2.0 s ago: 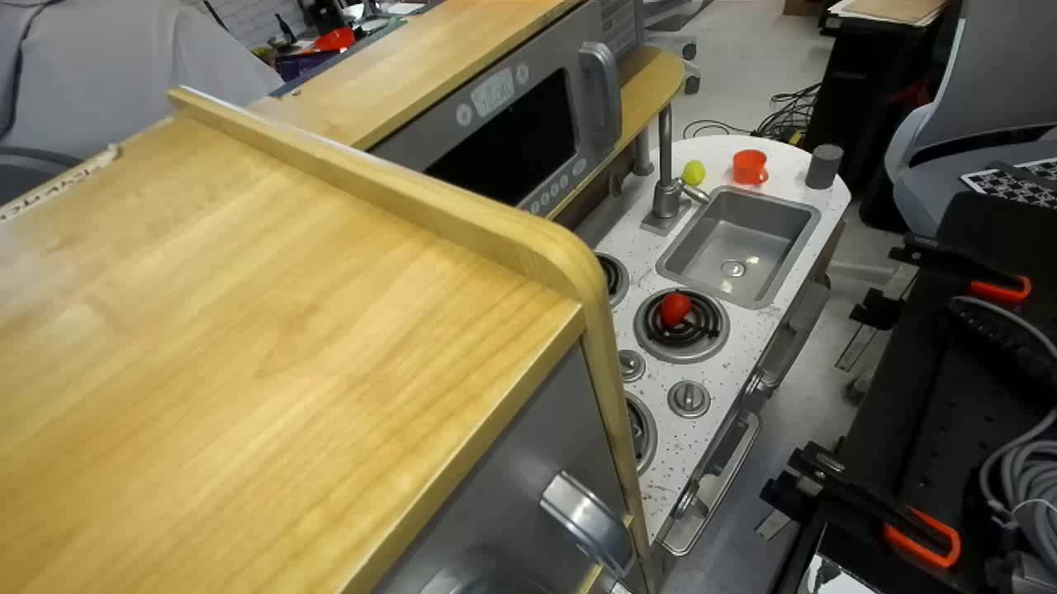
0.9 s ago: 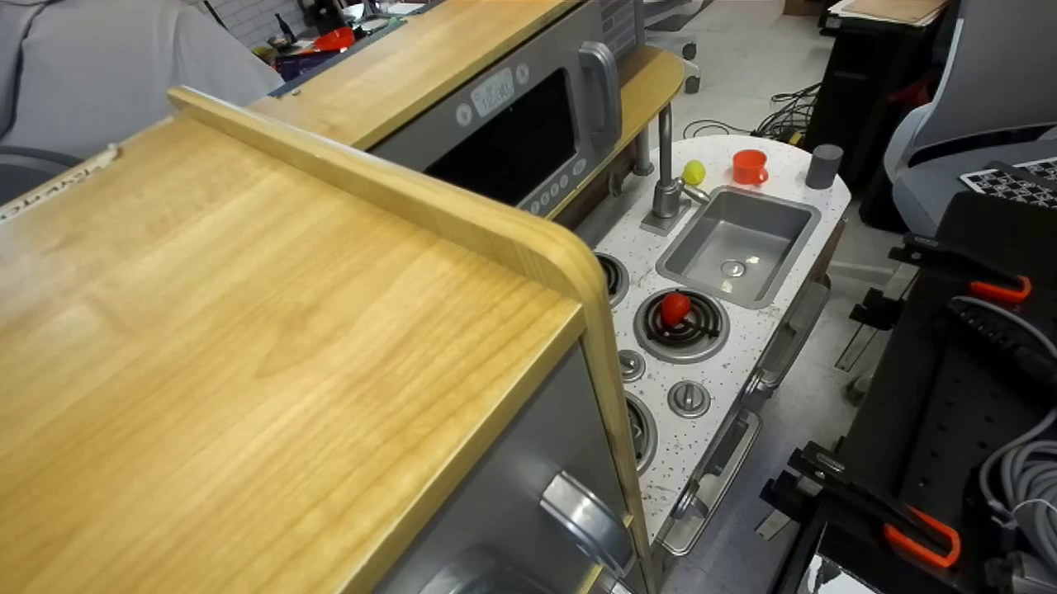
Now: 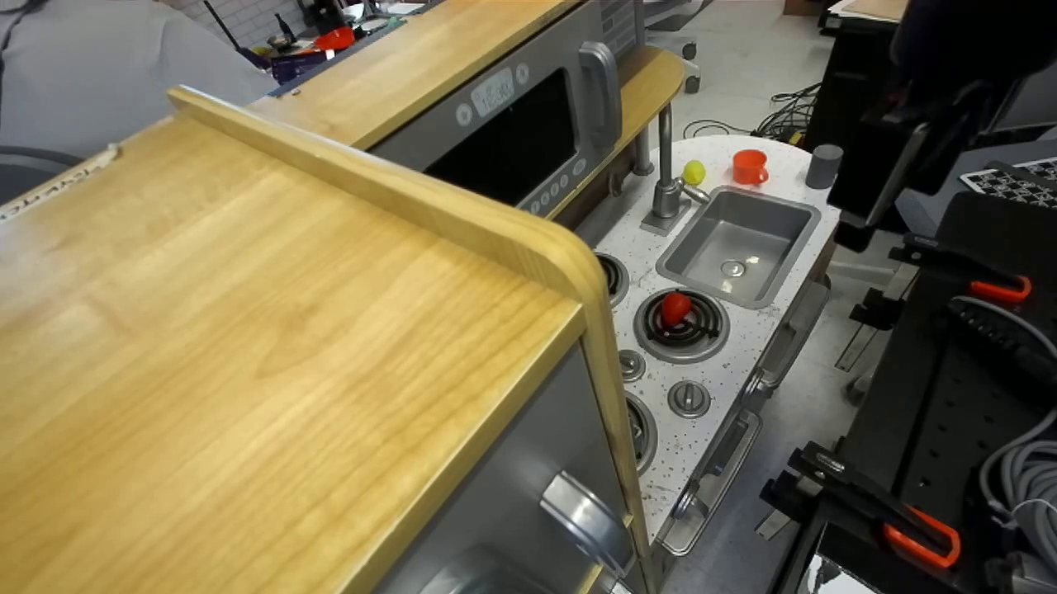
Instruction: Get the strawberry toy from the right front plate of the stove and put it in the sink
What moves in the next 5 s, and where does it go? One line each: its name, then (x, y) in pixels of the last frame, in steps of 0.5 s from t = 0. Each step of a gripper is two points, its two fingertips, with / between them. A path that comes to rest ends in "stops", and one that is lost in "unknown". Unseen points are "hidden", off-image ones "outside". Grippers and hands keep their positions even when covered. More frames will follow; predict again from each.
red strawberry toy: (676, 309) (676, 309) (676, 309) (676, 309) (676, 309) (676, 309) (676, 309) (676, 309) (677, 309) (677, 309) (694, 289)
gripper: (920, 186)/(856, 238) (832, 197)/(772, 238) (792, 226)/(743, 265) (762, 254)/(727, 295) (729, 266)/(709, 310) (716, 275)/(700, 319) (701, 288)/(685, 331) (689, 292)/(674, 336) (682, 300)/(673, 325) (682, 301)/(673, 325) (698, 285)/(687, 308)

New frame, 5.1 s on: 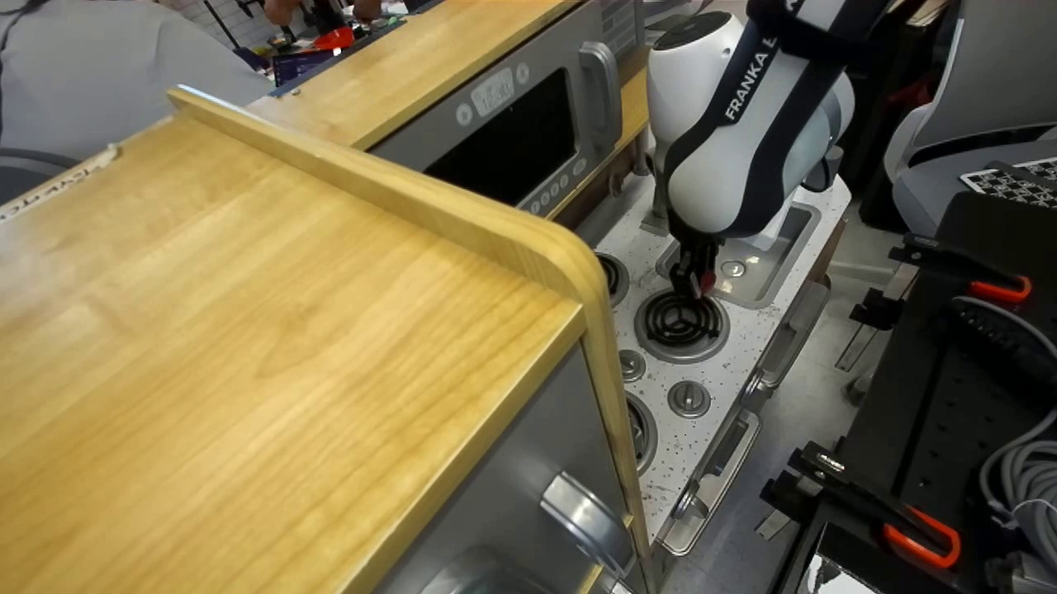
red strawberry toy: (700, 282) (740, 248) (756, 242) (755, 251) (749, 264) (739, 268) (733, 266) stops
gripper: (707, 275)/(696, 298) (748, 240)/(734, 263) (766, 235)/(752, 257) (763, 243)/(749, 264) (758, 264)/(745, 284) (747, 266)/(734, 285) (742, 262)/(730, 282) (742, 252)/(722, 287) (740, 237)/(719, 272) (764, 224)/(739, 260) (769, 195)/(739, 232)

